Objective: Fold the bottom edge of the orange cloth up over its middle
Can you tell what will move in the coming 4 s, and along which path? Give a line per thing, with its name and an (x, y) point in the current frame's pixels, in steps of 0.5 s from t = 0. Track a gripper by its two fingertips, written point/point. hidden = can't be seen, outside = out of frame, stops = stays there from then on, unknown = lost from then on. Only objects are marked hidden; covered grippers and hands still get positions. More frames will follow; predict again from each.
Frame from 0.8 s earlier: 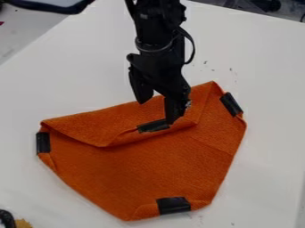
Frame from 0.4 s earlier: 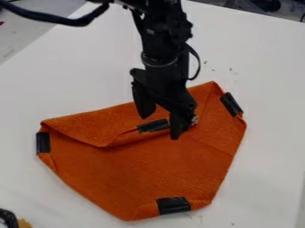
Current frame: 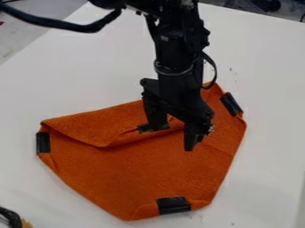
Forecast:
orange cloth with black tape: (147, 151) (147, 151) (147, 151) (147, 154) (147, 160) (146, 152) (146, 144) (146, 141) (145, 140)
black robot gripper: (156, 130)/(189, 150) (161, 155)/(195, 179) (166, 179)/(201, 208) (166, 197)/(194, 221) (162, 211)/(180, 225) (162, 184)/(175, 193) (162, 156)/(170, 160) (155, 136)/(165, 142) (143, 122)/(162, 133)

